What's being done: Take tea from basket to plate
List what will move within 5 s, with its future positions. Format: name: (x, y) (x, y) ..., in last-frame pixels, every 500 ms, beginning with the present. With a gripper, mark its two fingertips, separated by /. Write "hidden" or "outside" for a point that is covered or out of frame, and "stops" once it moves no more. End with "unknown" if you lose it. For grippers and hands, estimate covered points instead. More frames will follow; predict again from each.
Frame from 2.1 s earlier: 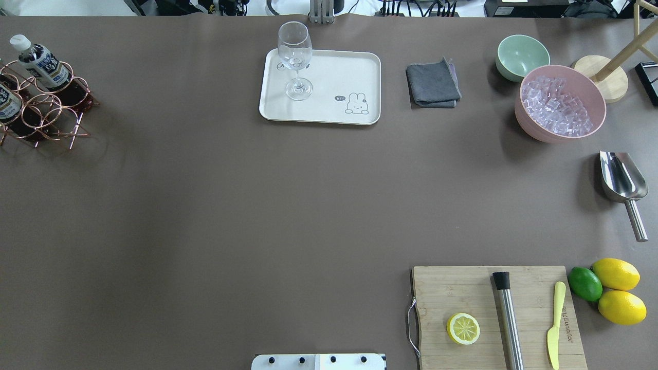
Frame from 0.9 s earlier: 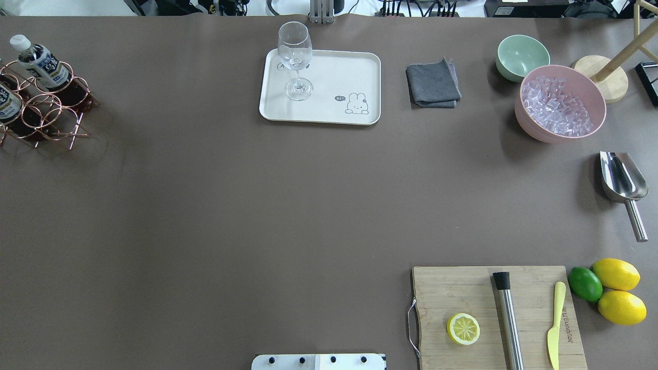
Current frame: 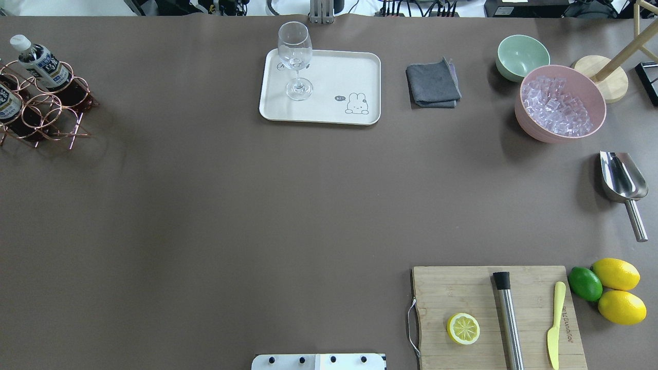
copper wire basket: (23, 101) (23, 101) (20, 106) (17, 112) (25, 101) (61, 96) (131, 100) (177, 129) (250, 165) (288, 181) (293, 191)
tea bottle with white cap: (53, 74) (53, 74) (47, 79) (43, 82) (56, 72) (98, 69) (177, 73) (225, 105) (291, 136) (326, 151) (331, 159)
tea bottle with white cap: (10, 109) (10, 109) (7, 119) (4, 131) (9, 115) (47, 109) (125, 113) (174, 141) (249, 177) (287, 196) (293, 206)
tea bottle with white cap: hidden hidden hidden hidden hidden hidden (98, 72) (134, 101) (207, 141) (243, 160) (246, 168)
robot's left gripper: outside outside outside outside outside outside/(2, 7) (93, 18)/(92, 31) (166, 61)/(166, 73) (228, 96)/(228, 108) (268, 131)/(269, 143) (291, 153)/(293, 165)

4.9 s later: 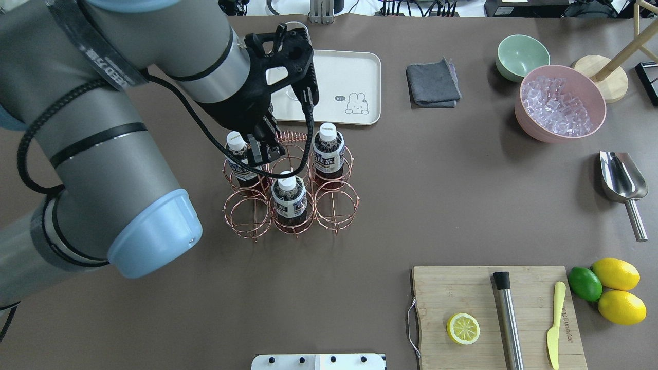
copper wire basket: (291, 188) (304, 207) (304, 206) (303, 204) (303, 203) (301, 204) stops
tea bottle with white cap: (329, 156) (342, 174) stops
tea bottle with white cap: (291, 202) (304, 225) (303, 222) (302, 221) (302, 219) (300, 220) stops
tea bottle with white cap: (245, 163) (257, 192) (256, 187) (255, 185) (255, 183) (254, 183) stops
robot's right gripper: outside outside outside outside (650, 97)/outside (549, 72)/(579, 56) (436, 83)/(468, 65) (361, 113)/(397, 94) (330, 132)/(366, 112) (316, 150)/(353, 129) (323, 149)/(346, 135)

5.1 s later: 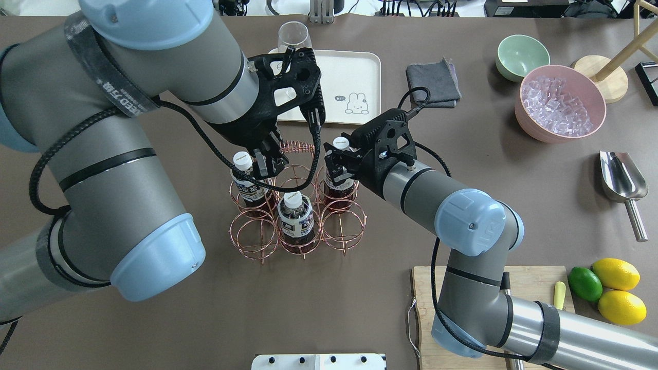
copper wire basket: (297, 206) (300, 204) (300, 203) (299, 196) (294, 176) (274, 159) (204, 117) (135, 91) (89, 83) (57, 82) (46, 78)
tea bottle with white cap: (339, 172) (338, 161) (340, 146) (361, 84) (398, 48) (381, 39) (363, 50) (355, 60) (353, 64) stops
tea bottle with white cap: (296, 220) (299, 218) (299, 218) (298, 211) (293, 191) (272, 175) (198, 133) (125, 103) (74, 92) (38, 89) (29, 86)
tea bottle with white cap: (250, 185) (250, 186) (250, 186) (249, 179) (248, 160) (227, 142) (156, 98) (88, 69) (46, 60) (14, 59) (5, 59)
robot's left gripper: (280, 148)/(282, 161) (280, 148)/(282, 160) (281, 148)/(282, 160) (281, 147)/(282, 159) (264, 120)/(266, 133) (220, 88)/(221, 101) (127, 33)/(127, 46) (34, 4)/(32, 16) outside outside outside
robot's right gripper: (325, 147)/(343, 136) (325, 131)/(339, 123) (325, 78)/(341, 70) (362, 23)/(378, 15) (387, 6)/outside outside (349, 17)/(363, 11) (347, 30)/(360, 25) (335, 39)/(370, 26) (329, 32)/(368, 17) (389, 54)/(432, 42)

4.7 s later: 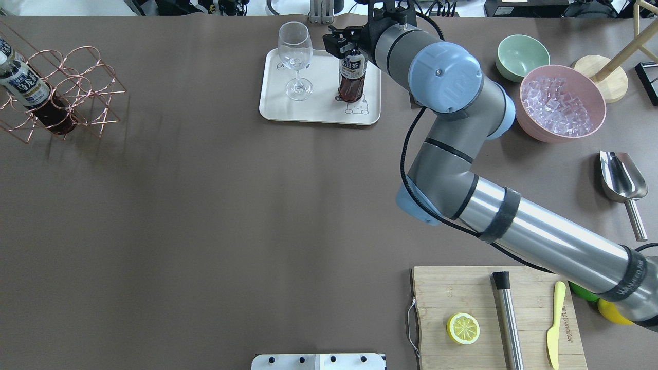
robot's right gripper: (334, 30)/(376, 14) (433, 70)/(476, 61) (552, 108)/(596, 108) outside outside outside outside stops

